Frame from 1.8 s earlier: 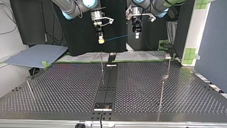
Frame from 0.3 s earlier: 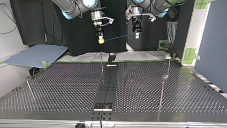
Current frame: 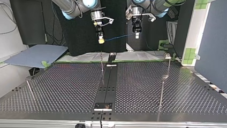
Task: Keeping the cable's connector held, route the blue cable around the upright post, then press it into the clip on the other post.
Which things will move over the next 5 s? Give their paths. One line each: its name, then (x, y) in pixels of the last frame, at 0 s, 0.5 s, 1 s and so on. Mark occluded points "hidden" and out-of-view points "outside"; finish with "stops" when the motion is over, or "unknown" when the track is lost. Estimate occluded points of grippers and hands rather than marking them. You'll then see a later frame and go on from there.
robot's right gripper: (101, 41) (101, 41) (101, 41) (101, 41) (101, 41) (101, 41) (101, 41) (101, 41) (102, 38) (101, 34) (101, 38)

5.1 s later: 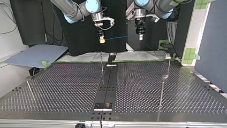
blue cable with connector: (129, 36) (130, 45) (132, 53) (137, 61) (142, 69) (148, 77) (154, 85) (153, 89) (152, 89) (151, 88) (148, 87)
robot's left gripper: (140, 38) (143, 48) (148, 57) (159, 65) (175, 74) (186, 86) (191, 98) (185, 98) (176, 96) (173, 94) (170, 94)
robot's right gripper: (102, 40) (104, 49) (105, 57) (105, 63) (107, 70) (108, 78) (113, 85) (116, 91) (115, 95) (118, 88) (119, 77)

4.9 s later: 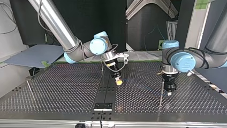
blue cable with connector: (149, 88) (146, 84) (144, 84) (142, 83) (140, 82) (140, 81) (140, 81) (139, 82) (138, 82) (137, 83) (136, 82)
robot's left gripper: (169, 94) (166, 91) (159, 88) (159, 88) (160, 88) stops
robot's right gripper: (119, 80) (118, 73) (117, 68) (116, 62) (116, 57) (115, 52) (112, 50) (109, 47) (106, 47) (102, 49) (98, 48)

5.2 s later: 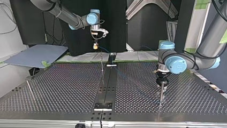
blue cable with connector: (135, 82) (135, 80) (137, 76) (137, 77) (138, 77) (138, 77) (138, 78) (138, 78) (138, 78) stops
robot's left gripper: (161, 88) (162, 87) (164, 87) (164, 87) (164, 86) (168, 88) (171, 85) (169, 81) (172, 80) (172, 79) (172, 77)
robot's right gripper: (96, 46) (93, 41) (92, 36) (93, 40) (93, 43) stops

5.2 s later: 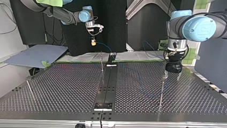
robot's left gripper: (173, 77) (180, 74) (182, 78) (178, 82) (173, 82) (171, 80) (171, 80) (170, 80) (162, 79) (145, 78) (136, 82)

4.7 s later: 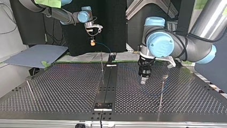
robot's left gripper: (143, 79) (136, 85) (143, 87) (142, 86) (144, 89) (141, 89) (142, 86) (142, 83) (138, 76) (135, 71) (128, 67)

